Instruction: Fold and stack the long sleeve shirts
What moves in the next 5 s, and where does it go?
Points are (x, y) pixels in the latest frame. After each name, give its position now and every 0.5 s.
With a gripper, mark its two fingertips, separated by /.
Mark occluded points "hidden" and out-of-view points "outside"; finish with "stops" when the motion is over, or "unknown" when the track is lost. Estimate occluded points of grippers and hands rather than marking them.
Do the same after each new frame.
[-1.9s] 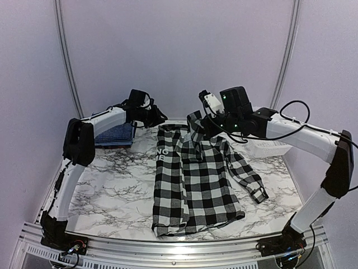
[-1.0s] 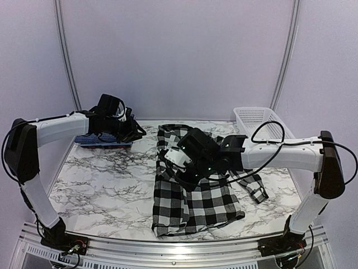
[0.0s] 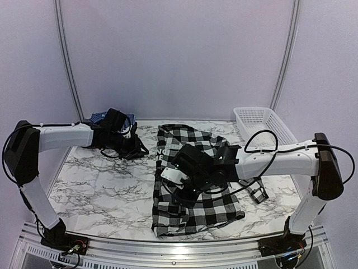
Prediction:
black and white checked shirt: (196, 180) (196, 180) (196, 180) (196, 180) (192, 179) (186, 177) (183, 177) stops
robot's left gripper: (144, 156)/(149, 153) (146, 186)/(152, 184) (150, 200)/(158, 198) (155, 210)/(156, 210) (146, 198)/(146, 198) (130, 191)/(130, 191) (127, 191)/(129, 190) (125, 191)/(128, 190) (118, 175)/(129, 174) (148, 149)/(158, 147) (167, 148)/(175, 145)
robot's right gripper: (173, 203)/(178, 194) (176, 188)/(177, 186) (180, 198)/(182, 197) (178, 198)/(182, 195) (190, 165)/(196, 164) (199, 157)/(205, 156) (195, 191)/(201, 189) (197, 216)/(203, 214) (214, 174)/(222, 174) (228, 151)/(232, 152) (236, 173)/(240, 175)

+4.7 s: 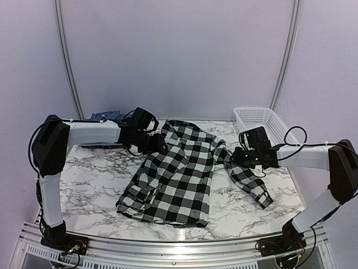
robot's left gripper: (157, 150)/(167, 148) (166, 150)/(174, 148) (163, 144)/(171, 140) (173, 130)/(183, 127) (183, 165)/(194, 166) (181, 167)/(193, 169) (181, 173)/(193, 176) (183, 176)/(196, 179) (184, 176)/(197, 180) (183, 180)/(196, 185) (187, 197)/(198, 202)
robot's right gripper: (230, 158)/(235, 159) (239, 175)/(243, 177) (248, 171)/(253, 173) (258, 158)/(266, 162) (266, 174)/(274, 183) (263, 185)/(268, 192) (259, 186)/(264, 193) (258, 190)/(263, 196) (270, 183)/(276, 191) (270, 195)/(276, 203) (274, 186)/(274, 186)

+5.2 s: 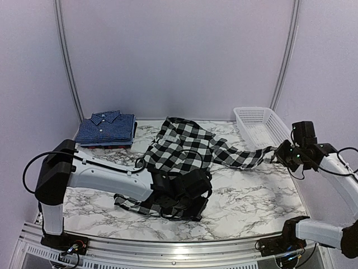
black and white checked shirt: (182, 171) (182, 170) (181, 170) (181, 170) (178, 168) (173, 166) (169, 164) (167, 164) (165, 165) (163, 166) (162, 170)
robot's left gripper: (194, 202)/(205, 208) (196, 209)/(204, 214) (197, 214)/(204, 219) (199, 217)/(199, 217) (193, 208)/(193, 208) (163, 201)/(163, 201) (153, 202)/(153, 202) (148, 202)/(148, 202) (142, 202)/(142, 202) (142, 208)/(142, 208) (139, 206)/(141, 206)
robot's right gripper: (278, 156)/(278, 156) (273, 137)/(273, 137) (269, 130)/(269, 130) (266, 125)/(266, 125) (254, 104)/(254, 104) (199, 86)/(199, 86) (182, 81)/(182, 81) (179, 74)/(179, 74) (172, 81)/(172, 81) (172, 85)/(172, 85) (181, 108)/(181, 108)

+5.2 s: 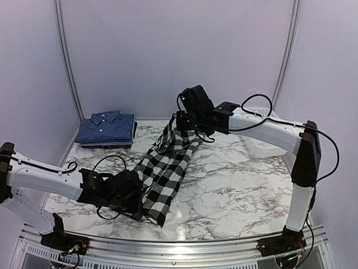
robot's left gripper: (136, 205)/(142, 205) (137, 188)/(144, 188) (139, 185)/(146, 185) (145, 189)/(152, 188) (154, 195)/(162, 194) (163, 197)/(171, 195) (171, 195)/(171, 195) (163, 188)/(163, 188) (154, 200)/(154, 200) (150, 204)/(150, 204) (140, 203)/(145, 201)
robot's right gripper: (184, 120)/(184, 120) (187, 153)/(187, 153) (175, 145)/(175, 145) (173, 172)/(186, 175) (184, 182)/(194, 180) (179, 187)/(187, 186) (180, 186)/(187, 185) (193, 153)/(200, 154) (190, 149)/(197, 149) (182, 145)/(188, 145) (187, 151)/(192, 153)

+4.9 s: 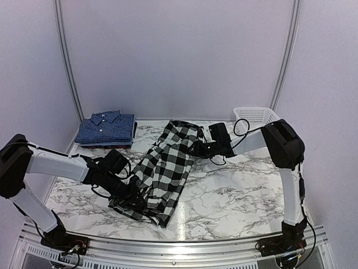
black and white checked shirt: (163, 175) (163, 175) (163, 175) (166, 175) (174, 176) (177, 177) (178, 178) stops
robot's left gripper: (142, 208)/(146, 205) (153, 182)/(155, 182) (162, 196)/(162, 196) (163, 202)/(163, 202) (180, 205)/(180, 205) (189, 198)/(192, 198) (163, 170)/(165, 169) (146, 189)/(148, 188) (152, 200)/(153, 200) (155, 202)/(156, 202) (159, 178)/(161, 177)
robot's right gripper: (187, 151)/(192, 153) (188, 141)/(193, 142) (180, 141)/(183, 142) (187, 137)/(189, 139) (196, 129)/(198, 131) (196, 121)/(199, 124) (170, 140)/(172, 141) (168, 153)/(170, 155) (169, 142)/(171, 144) (184, 166)/(187, 167) (189, 198)/(191, 199)

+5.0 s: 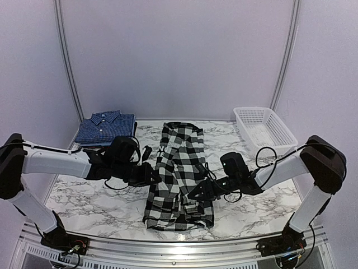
robot's left gripper: (159, 181)/(161, 181) (164, 139)/(167, 138) (155, 149)/(157, 148) (152, 193)/(153, 192) (150, 218)/(151, 218) (144, 209)/(149, 208) (141, 206)/(148, 204) (146, 204)/(153, 203) (149, 205)/(154, 203) (149, 206)/(153, 204) (150, 206)/(153, 205)
robot's right gripper: (188, 196)/(191, 197) (192, 199)/(195, 200) (196, 195)/(199, 196) (200, 209)/(203, 209) (200, 223)/(203, 223) (205, 211)/(210, 212) (208, 212)/(216, 214) (204, 211)/(211, 213) (200, 208)/(207, 211) (202, 206)/(210, 208) (196, 208)/(203, 210)

